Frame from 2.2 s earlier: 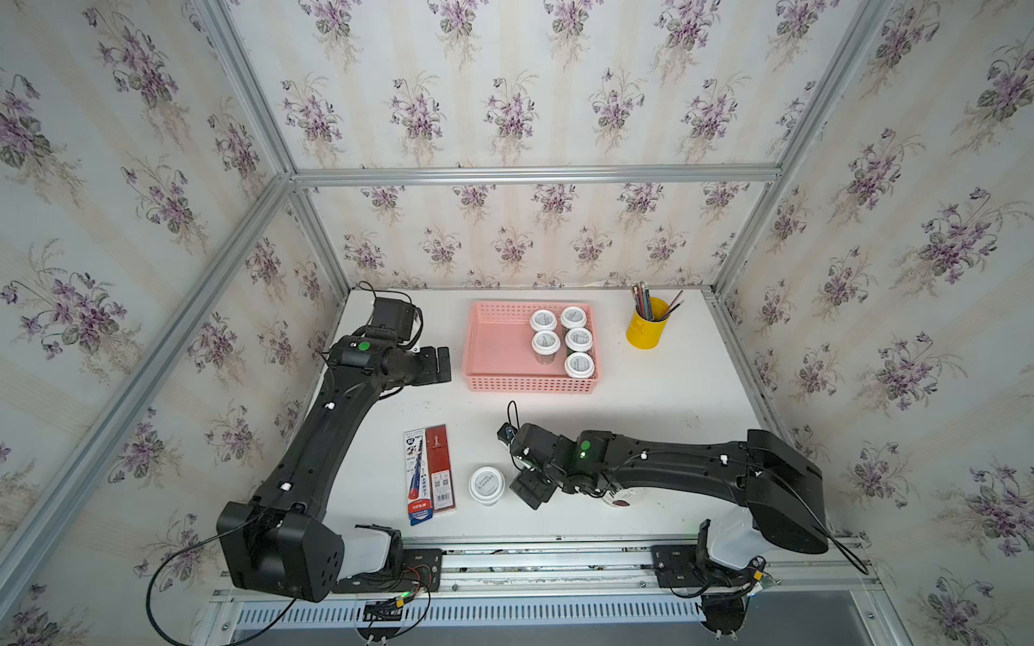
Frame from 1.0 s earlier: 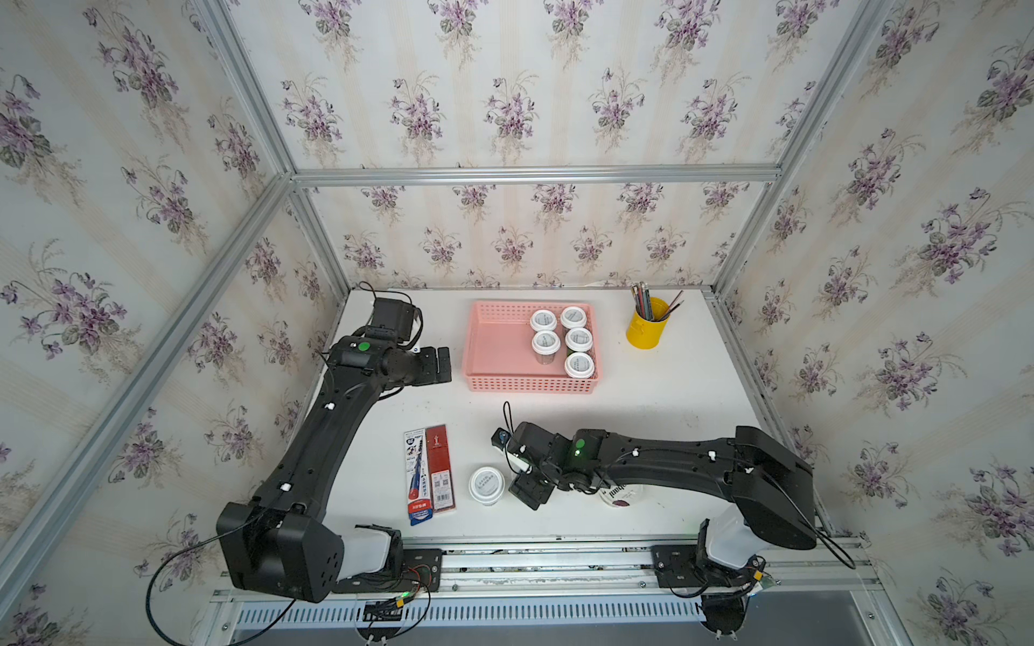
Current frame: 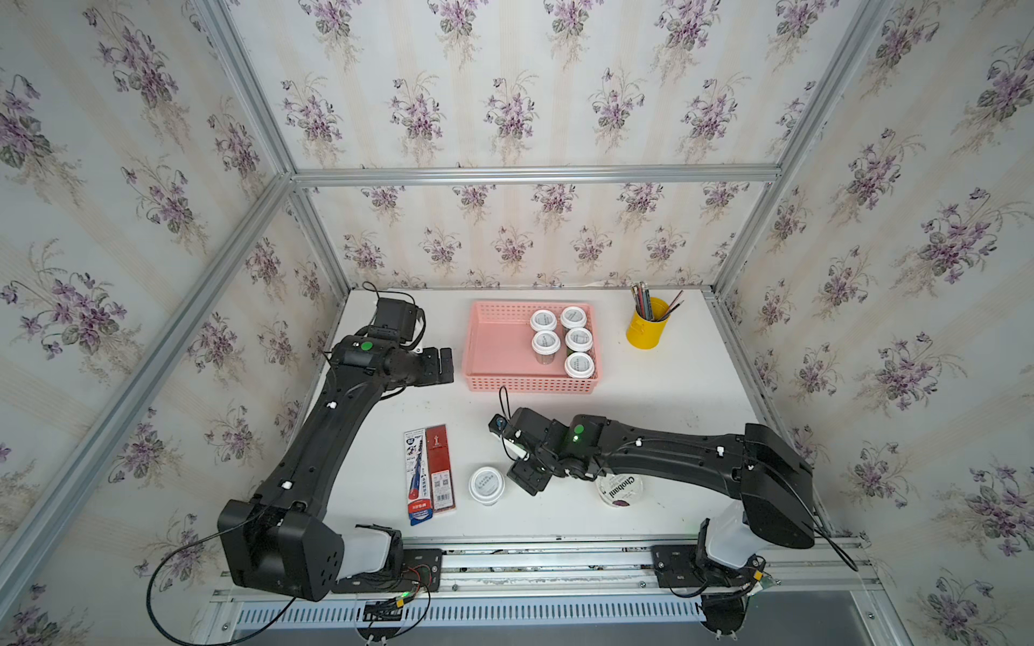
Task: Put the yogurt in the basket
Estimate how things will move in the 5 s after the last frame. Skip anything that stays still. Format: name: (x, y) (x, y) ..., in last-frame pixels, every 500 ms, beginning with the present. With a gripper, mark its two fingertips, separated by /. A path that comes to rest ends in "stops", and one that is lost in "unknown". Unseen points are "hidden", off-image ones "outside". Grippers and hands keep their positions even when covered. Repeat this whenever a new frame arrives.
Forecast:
robot's left gripper: (410, 376)/(452, 370) (412, 374)/(454, 370) (414, 375)/(457, 371) (415, 375)/(457, 372) (415, 376)/(457, 372) (416, 377)/(458, 373) (415, 377)/(458, 373) (415, 376)/(458, 373) (415, 376)/(457, 372) (414, 375)/(457, 372) (438, 402)/(482, 409)
robot's right gripper: (515, 476)/(533, 447) (503, 395)/(527, 374) (518, 357)/(544, 344) (527, 361)/(552, 349) (532, 364)/(557, 353) (534, 368)/(559, 357) (536, 370)/(561, 359) (536, 370)/(562, 358) (534, 370)/(562, 357) (532, 359)/(561, 346) (546, 379)/(576, 365)

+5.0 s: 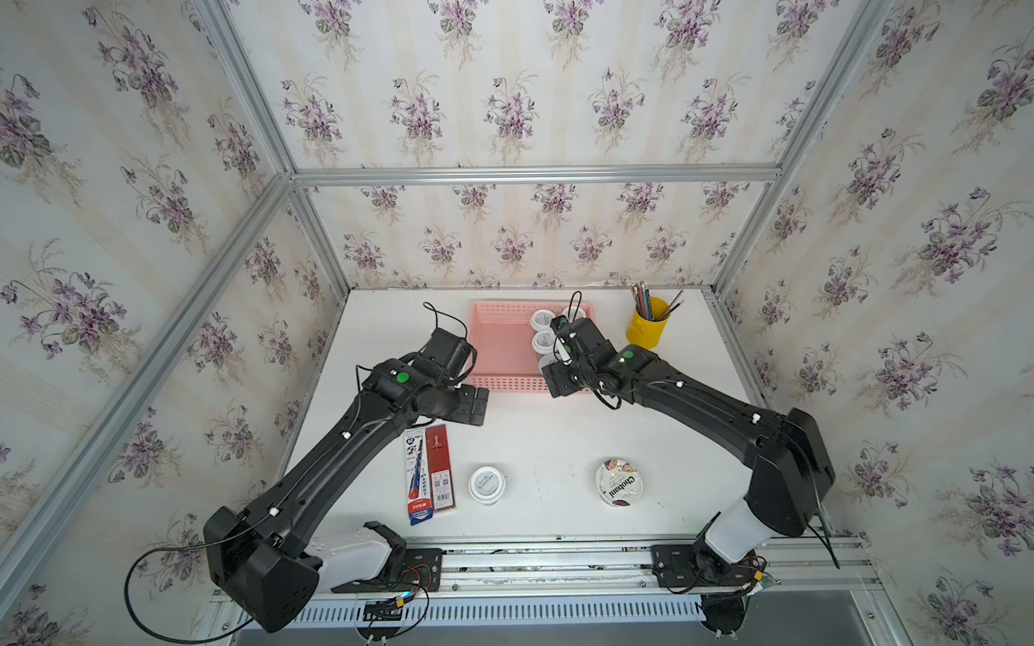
robot's left gripper: (438, 402)/(482, 409) (450, 463)/(494, 477) (456, 476)/(500, 491) (462, 482)/(503, 498) (467, 480)/(501, 493) (471, 472)/(503, 485) (464, 467)/(505, 484) (468, 473)/(503, 487) (470, 473)/(502, 486) (469, 470)/(500, 483) (469, 458)/(500, 471)
robot's right gripper: (545, 379)/(576, 365) (547, 427)/(577, 411) (543, 428)/(573, 411) (542, 426)/(572, 409) (545, 422)/(576, 404) (550, 420)/(581, 403) stops

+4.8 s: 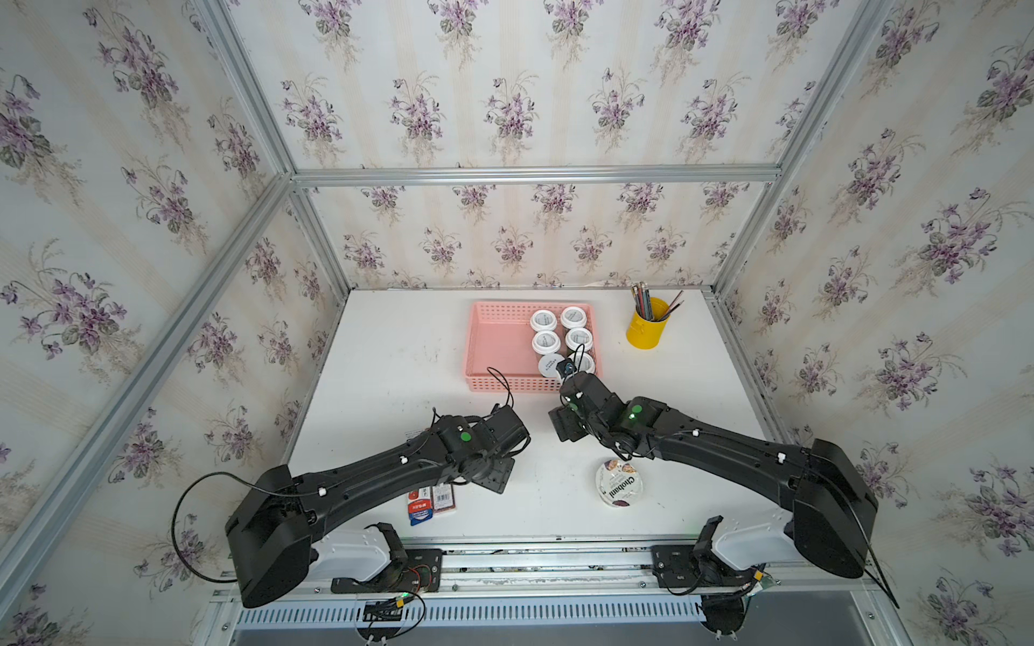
small white yogurt cup: hidden (480, 470) (469, 469) hidden hidden (465, 468) hidden (478, 405) (485, 406) stops
robot's left gripper: (470, 462)/(501, 475) (470, 443)/(501, 455) (467, 430)/(505, 443) (444, 468)/(481, 470) (447, 469)/(478, 469) (450, 465)/(477, 466) (454, 457)/(480, 458) (462, 421)/(487, 426) (475, 408)/(499, 418) (484, 405)/(507, 419) (486, 405)/(508, 419)
robot's right gripper: (554, 415)/(586, 398) (556, 414)/(588, 398) (557, 415)/(588, 399) (545, 419)/(576, 403) (545, 420)/(575, 403) (543, 418)/(574, 402) (541, 413)/(572, 397) (529, 387)/(558, 372) (509, 393)/(529, 375) (487, 401)/(507, 382) (481, 411)/(500, 392)

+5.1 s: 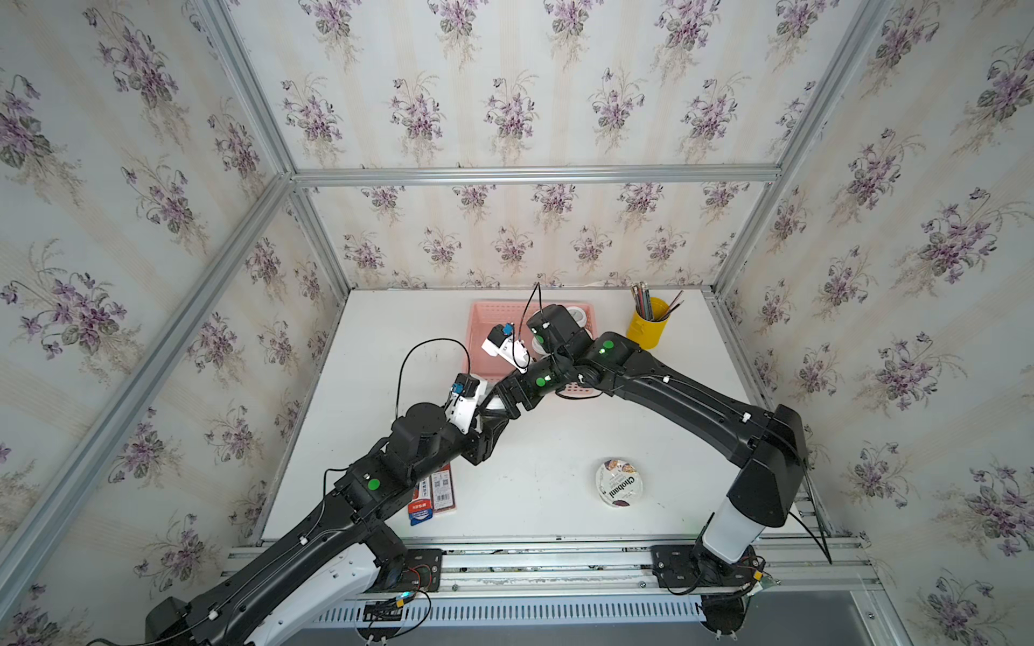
small white yogurt cup: (491, 407) (493, 405) (494, 399) (491, 361) hidden hidden hidden hidden (504, 329) (504, 329) hidden
robot's left gripper: (486, 405)/(508, 419) (486, 405)/(508, 419) (480, 398)/(512, 419) (444, 401)/(487, 413) (415, 382)/(462, 381) stops
robot's right gripper: (480, 412)/(499, 394) (482, 411)/(497, 397) (483, 407)/(499, 395) (483, 371)/(505, 360) (479, 323)/(502, 315) (490, 326)/(513, 318) stops

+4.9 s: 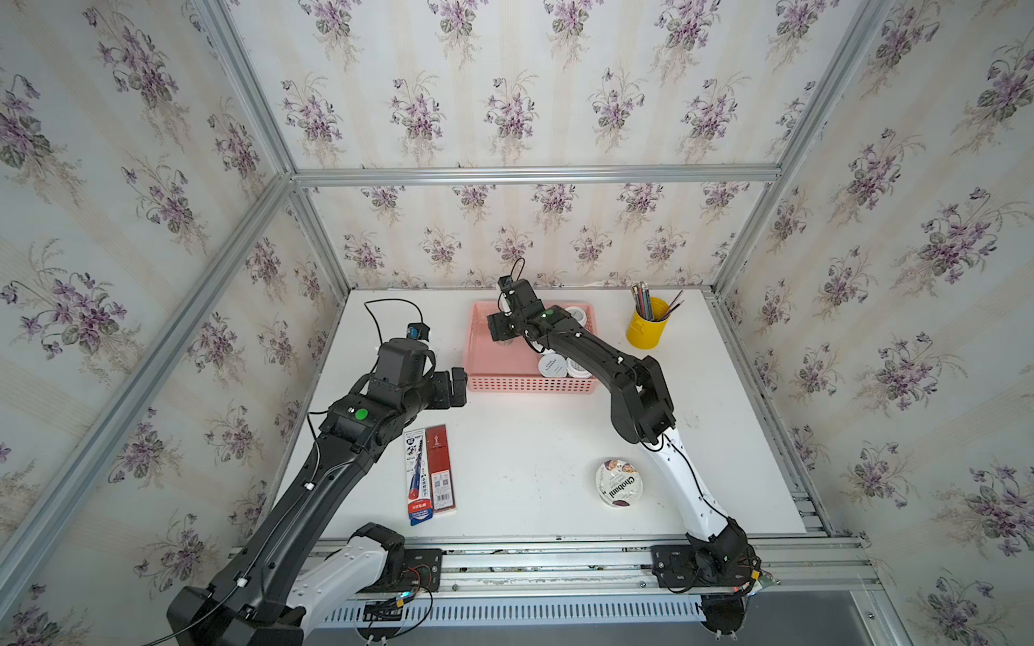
Chobani yogurt tub: (619, 481) (619, 481) (619, 481) (619, 481) (619, 481) (619, 481) (594, 473) (565, 456) (555, 451) stops
robot's left gripper: (422, 378)/(465, 377) (422, 378)/(466, 377) (422, 378)/(465, 376) (437, 376)/(480, 377) (507, 418)/(546, 437) (520, 416)/(558, 436) (499, 415)/(538, 433) (474, 411)/(514, 420) (490, 407)/(529, 417) (504, 404)/(541, 415) (507, 402)/(543, 413)
robot's right gripper: (490, 324)/(515, 317) (494, 324)/(518, 317) (493, 322)/(519, 315) (507, 315)/(536, 307) (623, 433)/(656, 437) (624, 486)/(655, 497) (584, 490)/(610, 497) (537, 480)/(565, 480) (564, 465)/(585, 470) (566, 451)/(578, 453) (568, 451)/(573, 452)

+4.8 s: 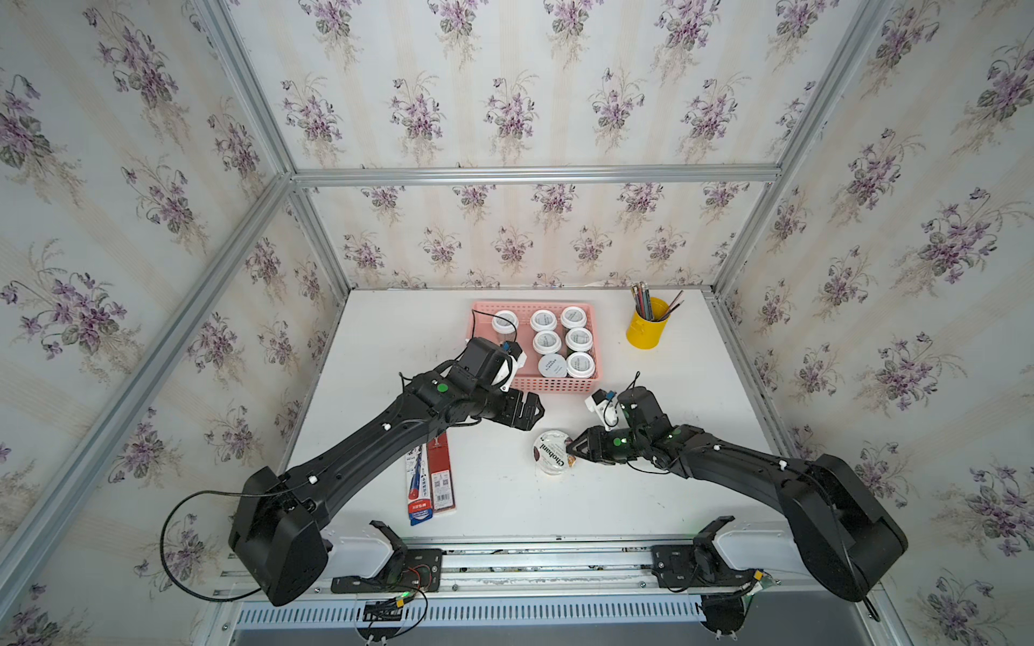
Chobani yogurt tub: (554, 451) (553, 452) (548, 443) (544, 435) (541, 436) (541, 436) (540, 437) (538, 431) (524, 394) (499, 344) (499, 348)
robot's left gripper: (506, 403)/(543, 413) (507, 402)/(543, 413) (490, 388)/(530, 398) (437, 385)/(480, 389) (445, 392)/(486, 394) (452, 393)/(492, 396) (453, 395)/(493, 398) (453, 394)/(493, 397) (438, 389)/(480, 392) (424, 389)/(467, 391) (422, 390)/(465, 391)
robot's right gripper: (567, 450)/(575, 452) (569, 451)/(572, 451) (567, 445)/(570, 445) (553, 399)/(556, 399) (563, 412)/(577, 413) (555, 429)/(567, 431) (552, 432)/(558, 433) (554, 433)/(556, 434) (539, 394)/(540, 394) (515, 337)/(517, 338) (514, 346)/(515, 346)

